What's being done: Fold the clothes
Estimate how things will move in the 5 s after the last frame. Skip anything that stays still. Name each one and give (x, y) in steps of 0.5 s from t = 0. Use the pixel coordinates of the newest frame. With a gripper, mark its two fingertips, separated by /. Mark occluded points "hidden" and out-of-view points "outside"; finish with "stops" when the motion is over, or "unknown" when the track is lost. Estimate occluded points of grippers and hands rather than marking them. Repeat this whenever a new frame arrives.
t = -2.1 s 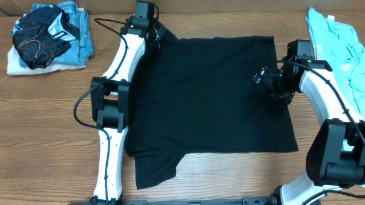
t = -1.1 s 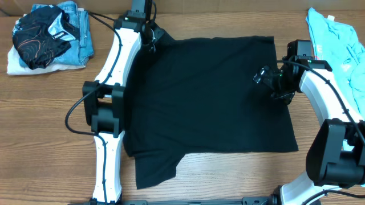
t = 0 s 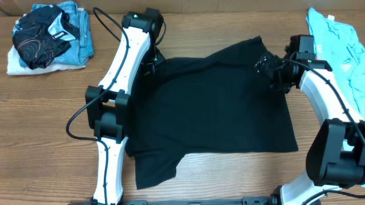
black T-shirt: (202, 106) (202, 107) (202, 107) (202, 108) (202, 108) (202, 108) (202, 108) (202, 108) (203, 108) (203, 110) (202, 114)
robot's left gripper: (149, 76)/(149, 76) (151, 77)/(151, 77) (153, 77)/(153, 77) (158, 79)/(158, 79) (159, 79)/(159, 79) (160, 78)/(160, 78) (161, 78)/(161, 78) (161, 78)/(161, 77) (155, 78)/(155, 78) (144, 78)/(144, 78) (141, 91)/(141, 91)
robot's right gripper: (254, 67)/(274, 82) (259, 31)/(278, 47) (252, 28)/(269, 42) (249, 30)/(268, 42) (250, 35)/(270, 43) (251, 38)/(270, 44) (253, 41)/(266, 46) (267, 38)/(267, 38) (278, 42)/(278, 42) (292, 50)/(293, 50) (291, 66)/(291, 66)

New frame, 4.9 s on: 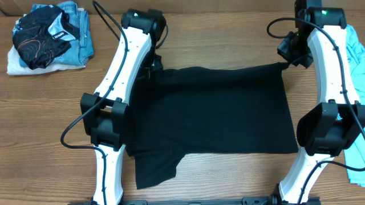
robot's left gripper: (142, 83)/(142, 83) (141, 95)/(141, 95) (135, 97)/(148, 95) (136, 85)/(162, 81) (133, 75)/(157, 72) (138, 67)/(158, 66) (147, 80)/(155, 80) (142, 84)/(144, 84) (141, 93)/(143, 93) (131, 109)/(141, 109) (127, 104)/(133, 104)
robot's right gripper: (291, 64)/(291, 64) (290, 70)/(290, 70) (283, 71)/(294, 77) (277, 67)/(300, 81) (277, 68)/(300, 80) (274, 67)/(298, 80) (274, 67)/(298, 80) (276, 67)/(296, 78) (274, 68)/(294, 79) (273, 68)/(294, 80) (271, 71)/(277, 74)

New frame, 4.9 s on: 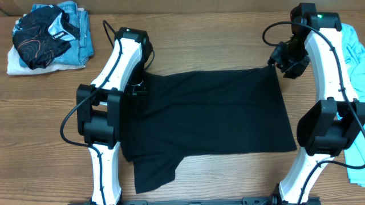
black T-shirt: (198, 117) (198, 117) (198, 117) (198, 117) (194, 117) (189, 115) stops
robot's left gripper: (125, 107)/(135, 107) (138, 93)/(138, 93) (146, 96)/(146, 96) (140, 100)/(140, 100) (131, 99)/(132, 99) (119, 94)/(129, 92) (98, 65)/(127, 58) (97, 73)/(130, 61) (109, 138)/(142, 127) (115, 165)/(145, 153) (119, 185)/(146, 172)
robot's right gripper: (271, 70)/(283, 77) (254, 75)/(257, 76) (258, 88)/(260, 89) (270, 96)/(272, 96) (274, 98)/(274, 98) (279, 99)/(279, 99) (281, 72)/(306, 88) (292, 81)/(322, 101) (287, 102)/(316, 123) (273, 114)/(298, 133) (270, 111)/(294, 131)

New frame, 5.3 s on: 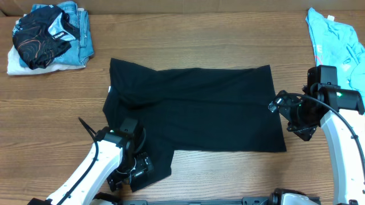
black T-shirt: (187, 114) (187, 114) (187, 114) (188, 113) (188, 112) (188, 112) (188, 112) (188, 112) (188, 112) (189, 106) (191, 100)
robot's left gripper: (122, 187)/(147, 174) (129, 188)/(147, 177) (136, 183)/(141, 180) (138, 176)/(139, 176) (140, 158)/(141, 158) (140, 157)/(141, 157) (141, 156)/(141, 156) (141, 156)/(142, 155) (141, 155)/(141, 155) (142, 128)/(142, 128) (135, 107)/(136, 107)
robot's right gripper: (268, 110)/(292, 129) (266, 109)/(289, 128) (266, 108)/(289, 128) (266, 105)/(289, 125) (262, 121)/(281, 143) (267, 132)/(283, 157) (268, 138)/(280, 158) (269, 143)/(277, 158) (273, 152)/(273, 152) (281, 132)/(281, 133) (282, 121)/(282, 121)

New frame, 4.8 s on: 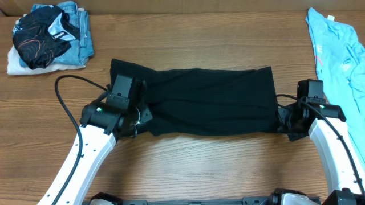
robot's left gripper: (141, 114)/(141, 114) (130, 103)/(130, 103) (122, 92)/(123, 92) (116, 92)/(117, 92) (120, 91)/(120, 91) (105, 98)/(130, 85) (98, 93)/(126, 83) (119, 104)/(147, 95) (120, 108)/(148, 100) stops
robot's right gripper: (282, 124)/(282, 124) (274, 113)/(274, 114) (260, 105)/(260, 105) (264, 104)/(264, 104) (262, 97)/(262, 97) (250, 86)/(268, 105) (280, 78)/(300, 98) (267, 88)/(291, 100) (254, 92)/(276, 97) (255, 93)/(276, 96) (263, 90)/(281, 93)

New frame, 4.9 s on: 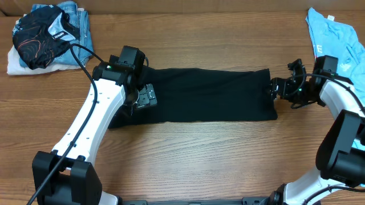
black T-shirt: (190, 95) (190, 95) (190, 95) (189, 95) (197, 95) (203, 95) (195, 94) (188, 94) stops
robot's right gripper: (263, 90)/(282, 94) (258, 93)/(274, 97) (256, 93)/(270, 97) (262, 101)/(262, 101) (271, 98)/(271, 98) (281, 92)/(282, 92) (250, 94)/(250, 94) (220, 96)/(231, 96) (225, 88)/(243, 90) (259, 81)/(278, 86) (258, 86)/(269, 91)

